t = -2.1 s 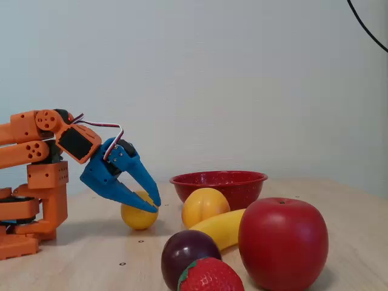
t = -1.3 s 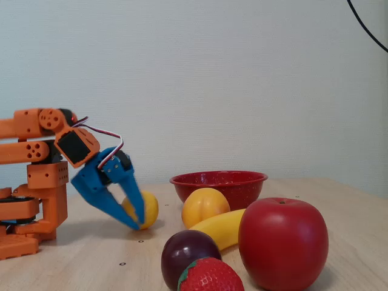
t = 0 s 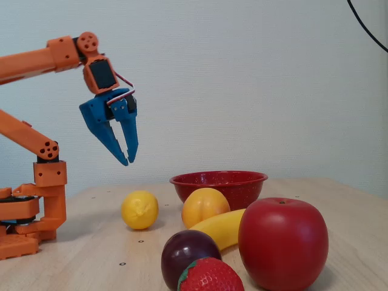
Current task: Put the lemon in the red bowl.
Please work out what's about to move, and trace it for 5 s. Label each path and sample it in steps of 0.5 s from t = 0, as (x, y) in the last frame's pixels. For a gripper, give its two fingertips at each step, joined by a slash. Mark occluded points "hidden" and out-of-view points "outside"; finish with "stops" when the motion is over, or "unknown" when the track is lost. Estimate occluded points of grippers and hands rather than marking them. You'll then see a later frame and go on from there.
blue gripper: (127, 165)/(132, 162) (113, 170)/(127, 169) (98, 176)/(160, 164) (94, 186)/(175, 167) (103, 198)/(186, 178) (114, 206)/(197, 188) (118, 210)/(201, 192) (115, 210)/(198, 193) (109, 212)/(193, 199) (109, 213)/(193, 200) (110, 217)/(192, 206)

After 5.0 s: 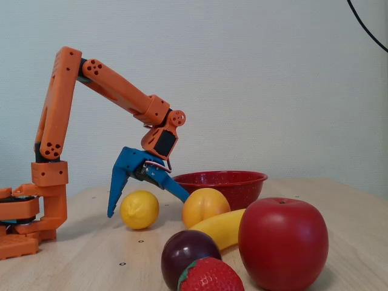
yellow lemon: (139, 210) (139, 210) (139, 210) (139, 210) (133, 210) (130, 205) (133, 194) (154, 164) (181, 139) (206, 151) (215, 181)
blue gripper: (110, 217)/(192, 206) (109, 216)/(192, 206) (107, 216)/(184, 219) (107, 216)/(171, 226) (107, 215)/(157, 228) (109, 209)/(150, 223) (112, 199)/(153, 213) (135, 175)/(177, 176) (168, 155)/(203, 142) (199, 168)/(223, 144) (200, 187)/(231, 167)

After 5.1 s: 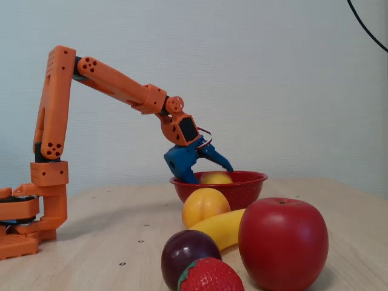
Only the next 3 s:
yellow lemon: (216, 187) (225, 189) stops
blue gripper: (201, 191)/(232, 172) (201, 150)/(211, 144) (166, 137)/(170, 132) (136, 196)/(140, 190) (143, 203)/(147, 197) (150, 210)/(153, 204) (154, 215)/(157, 209)

